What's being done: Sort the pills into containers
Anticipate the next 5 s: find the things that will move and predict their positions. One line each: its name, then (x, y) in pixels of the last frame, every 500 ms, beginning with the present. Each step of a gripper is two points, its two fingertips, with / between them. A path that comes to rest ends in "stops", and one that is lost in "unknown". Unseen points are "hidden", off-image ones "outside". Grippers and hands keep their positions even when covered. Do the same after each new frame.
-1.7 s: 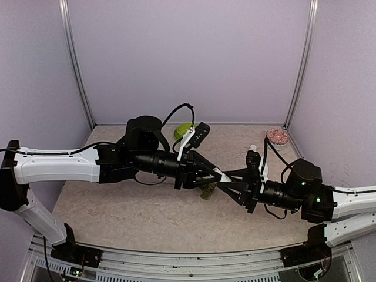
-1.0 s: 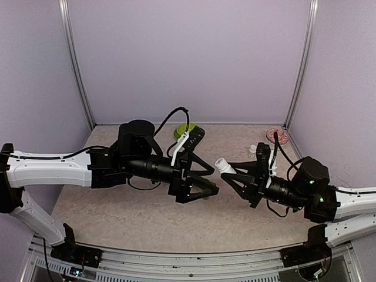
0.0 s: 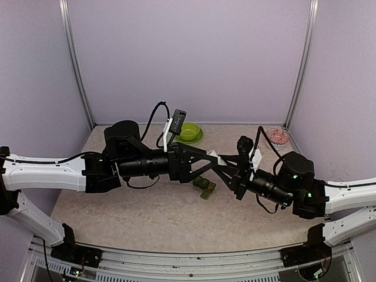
white pill bottle: (216, 159) (210, 159) (203, 164) (199, 166) (209, 160) (214, 158) (215, 157) (208, 159) (201, 161) (216, 149) (215, 150)
robot's left gripper: (206, 154)/(217, 161) (208, 155)/(219, 162) (208, 155)/(219, 162) (208, 155)/(219, 162) (204, 148)/(215, 155) (204, 148)/(214, 154) (205, 149)/(215, 155) stops
robot's right gripper: (213, 165)/(217, 159) (208, 165)/(213, 159) (202, 168)/(206, 162) (196, 175)/(200, 168) (215, 159)/(220, 152) (211, 162)/(216, 156) (209, 163)/(214, 157) (205, 165)/(209, 158) (199, 169)/(203, 162) (214, 153)/(219, 146) (207, 160)/(212, 153)

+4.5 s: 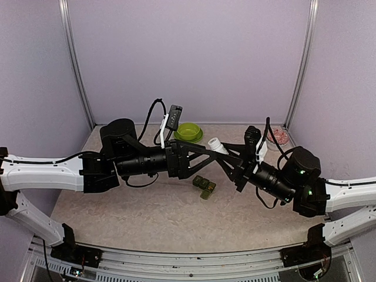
white pill bottle: (218, 147) (215, 150) (212, 153) (211, 154) (209, 157) (203, 162) (210, 160) (215, 161) (217, 164) (217, 166) (216, 170)
robot's left gripper: (205, 149)/(216, 155) (206, 150)/(216, 156) (205, 149)/(216, 155) (206, 150)/(216, 157) (206, 151)/(216, 157) (205, 152)/(216, 158) (205, 156)/(215, 161) (206, 152)/(214, 153) (205, 160)/(213, 160) (209, 161)/(213, 161) (210, 165)/(212, 167)
robot's right gripper: (214, 153)/(219, 147) (207, 160)/(211, 154) (196, 169)/(200, 162) (209, 158)/(213, 151) (206, 162)/(211, 156) (197, 170)/(201, 163) (208, 163)/(212, 156) (210, 169)/(215, 161) (211, 169)/(215, 162) (212, 169)/(216, 161) (212, 174)/(215, 167)

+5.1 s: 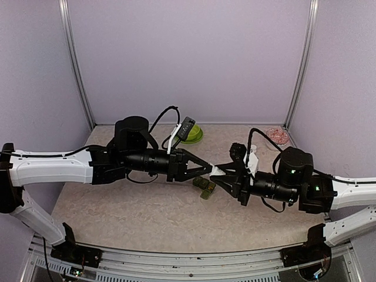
white pill bottle: (216, 171) (214, 174) (211, 175) (209, 174) (209, 170) (210, 170) (210, 171) (208, 170) (201, 165) (176, 152) (161, 151)
robot's left gripper: (209, 167)/(211, 169) (209, 169)/(210, 173) (207, 173)/(207, 178) (205, 170)/(205, 175) (203, 163)/(205, 174) (202, 166)/(206, 172) (203, 167)/(206, 170) (204, 168)/(206, 170) (194, 159)/(196, 161) (165, 151)/(169, 151) (157, 148)/(162, 148)
robot's right gripper: (211, 177)/(215, 169) (210, 179)/(213, 172) (210, 183)/(211, 177) (207, 181)/(208, 175) (207, 177)/(210, 171) (207, 176)/(210, 170) (206, 177)/(210, 170) (206, 177)/(210, 170) (210, 177)/(226, 153) (224, 173)/(244, 154) (237, 171)/(259, 157)

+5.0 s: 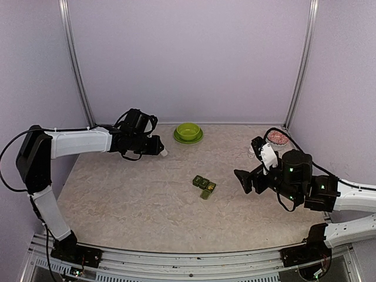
white pill bottle: (162, 151) (153, 151) (145, 151) (145, 151) (145, 151) hidden hidden (145, 151) stops
robot's left gripper: (157, 148)/(162, 148) (147, 146)/(151, 146) (141, 149)/(146, 149) (138, 149)/(148, 150) (137, 144)/(157, 145) (176, 162)/(194, 165) (189, 177)/(204, 179) (190, 179)/(203, 181) stops
robot's right gripper: (235, 171)/(257, 156) (242, 171)/(265, 159) (242, 171)/(264, 159) (240, 172)/(263, 160) (231, 180)/(251, 166) (218, 193)/(235, 175) (213, 192)/(229, 175) (210, 195)/(225, 177) (205, 199)/(219, 180) (205, 198)/(219, 179) (205, 196)/(220, 176)

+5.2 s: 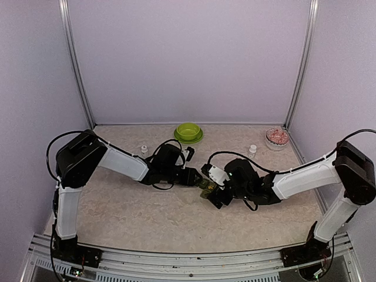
robot's right gripper: (205, 196)/(220, 176) (201, 201)/(214, 180) (204, 198)/(217, 178) (203, 194)/(217, 174) (205, 186)/(221, 168) (208, 186)/(224, 169) (210, 182)/(226, 170) (211, 182)/(223, 176) (210, 183)/(217, 181) (210, 184)/(215, 183) (210, 183)/(213, 184)

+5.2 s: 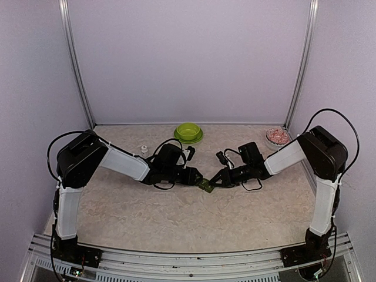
green pill organizer: (203, 184) (203, 184) (199, 183) (199, 183) (198, 184) (190, 186) stops
robot's left gripper: (193, 177)/(201, 178) (192, 177)/(201, 178) (180, 178)/(193, 181) (176, 176)/(192, 178) (176, 179)/(190, 180) (169, 175)/(185, 176) (166, 174)/(185, 174) (172, 170)/(191, 174) (180, 186)/(196, 192) (181, 186)/(194, 192) (183, 187)/(191, 192)
robot's right gripper: (210, 184)/(212, 184) (209, 184)/(213, 185) (210, 183)/(216, 184) (208, 180)/(214, 180) (200, 185)/(207, 184) (189, 195)/(195, 193) (190, 191)/(196, 188) (210, 179)/(218, 176) (215, 182)/(223, 179) stops

